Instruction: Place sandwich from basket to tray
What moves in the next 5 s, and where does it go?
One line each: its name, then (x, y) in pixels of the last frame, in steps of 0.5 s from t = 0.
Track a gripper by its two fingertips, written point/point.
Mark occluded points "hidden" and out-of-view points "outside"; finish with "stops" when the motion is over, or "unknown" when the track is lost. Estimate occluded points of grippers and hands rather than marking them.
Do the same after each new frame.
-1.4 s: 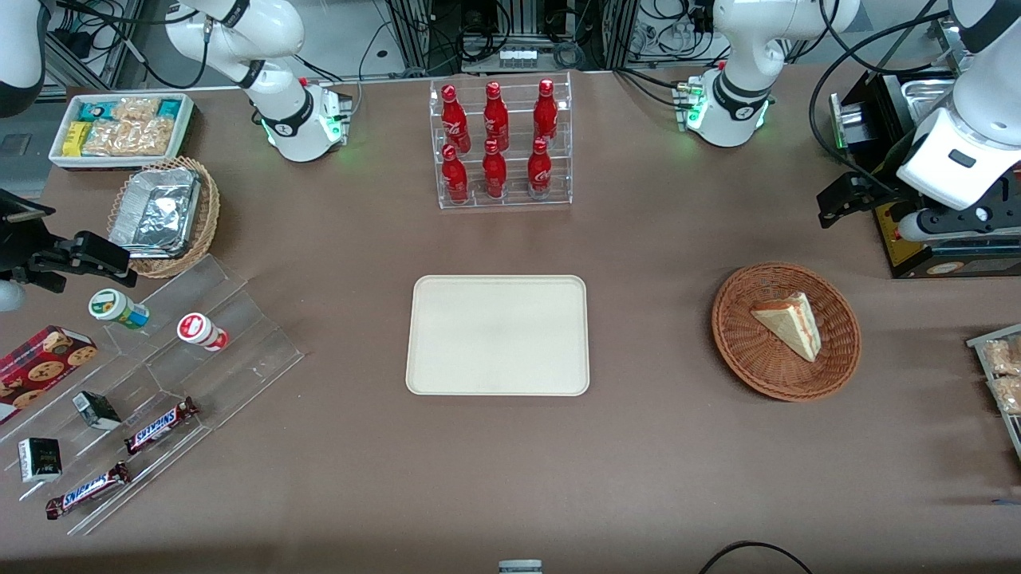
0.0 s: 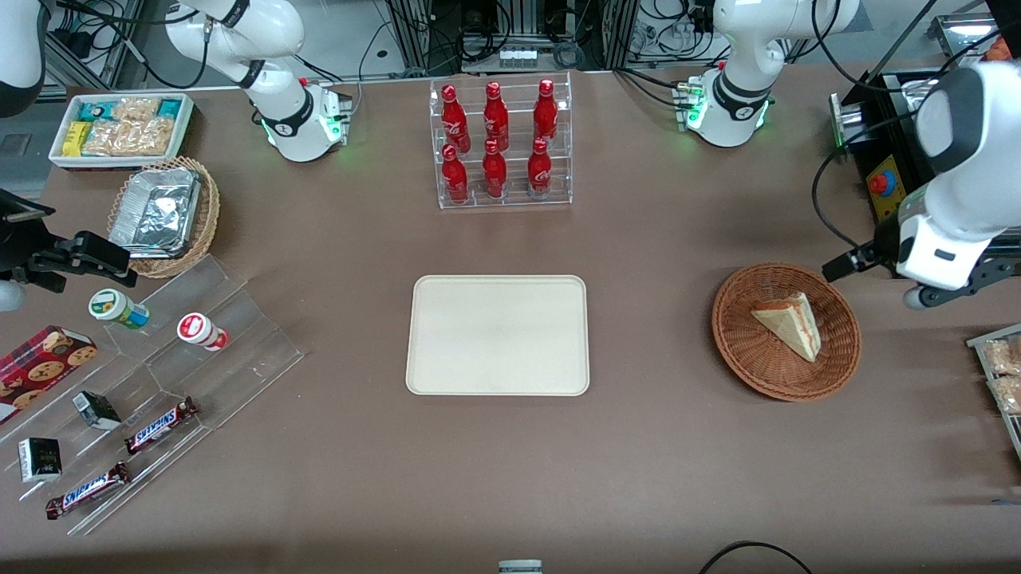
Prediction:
triangular sandwich: (791, 324) (791, 324) (791, 325) (792, 328) (794, 324) (757, 327) (642, 337) (575, 340) (549, 340) stops
gripper: (829, 276)/(877, 255) (818, 311)/(852, 283) (794, 332)/(821, 303) (779, 334)/(804, 306) (782, 327)/(797, 310) (751, 330)/(772, 316) (623, 332)/(647, 325) (552, 322)/(575, 322) (541, 331)/(563, 331) (537, 334)/(563, 334) (537, 339)/(572, 338)

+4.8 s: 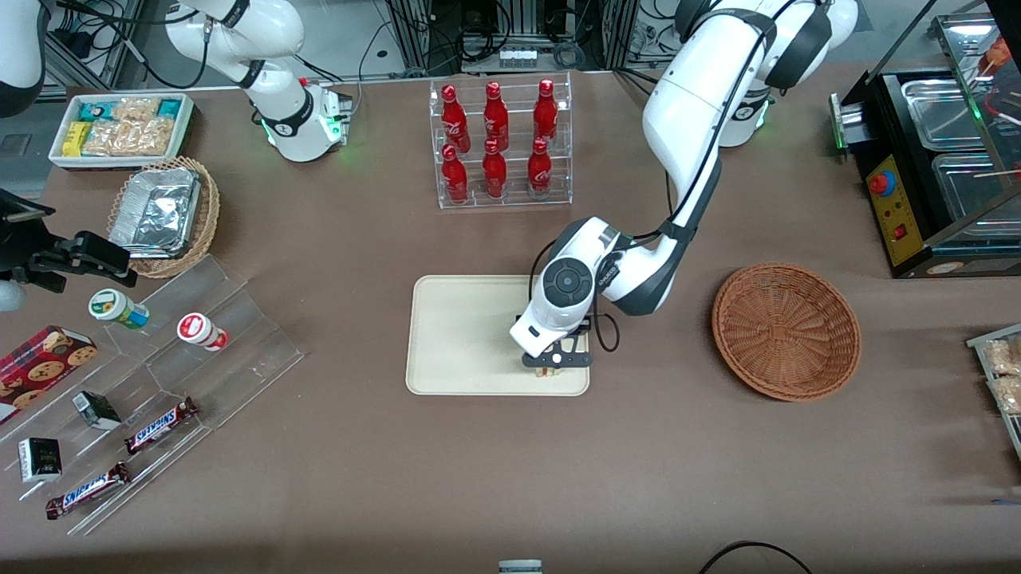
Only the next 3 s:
gripper: (535, 334)/(565, 334) (576, 348)/(621, 342) (711, 334)/(760, 316) (773, 294)/(823, 273) (817, 239)/(879, 229) (833, 219)/(901, 218) (826, 219)/(892, 221)

